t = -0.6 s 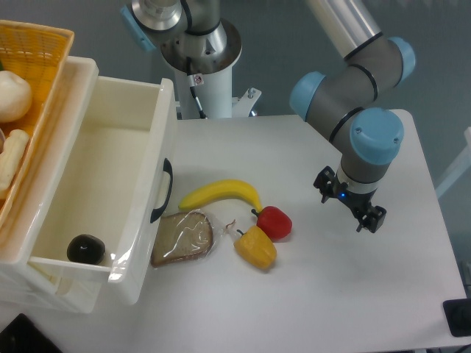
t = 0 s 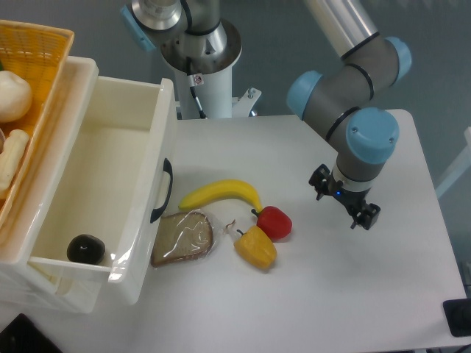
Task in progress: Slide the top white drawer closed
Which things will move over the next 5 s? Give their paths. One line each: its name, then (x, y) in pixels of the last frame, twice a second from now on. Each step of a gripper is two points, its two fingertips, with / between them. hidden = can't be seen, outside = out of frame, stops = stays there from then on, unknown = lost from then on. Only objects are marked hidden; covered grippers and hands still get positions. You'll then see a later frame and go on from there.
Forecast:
white drawer with black handle: (105, 188) (105, 188) (105, 188) (105, 188) (105, 188) (105, 188) (102, 188) (95, 186) (80, 184) (65, 182) (49, 180)
round black fruit: (86, 250) (86, 250) (86, 250) (86, 250) (86, 250) (86, 250) (84, 249) (79, 248) (65, 246) (50, 244) (42, 243)
gripper: (355, 224)/(323, 198) (332, 212)/(297, 192) (290, 221)/(255, 209) (224, 209)/(215, 206) (192, 195)/(192, 195) (182, 196)/(182, 196) (174, 194)/(174, 194) (166, 190)/(166, 190) (152, 186)/(152, 186) (141, 183)/(141, 183) (123, 181)/(123, 181)

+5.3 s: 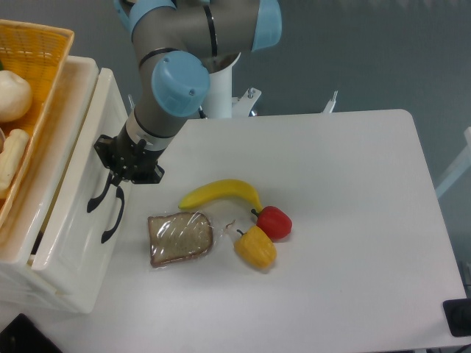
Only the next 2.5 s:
gripper: (116, 180)/(116, 180) (111, 180)/(111, 180) (120, 185)/(113, 181) (192, 200)/(148, 182) (284, 212)/(239, 204) (342, 205)/(300, 188)

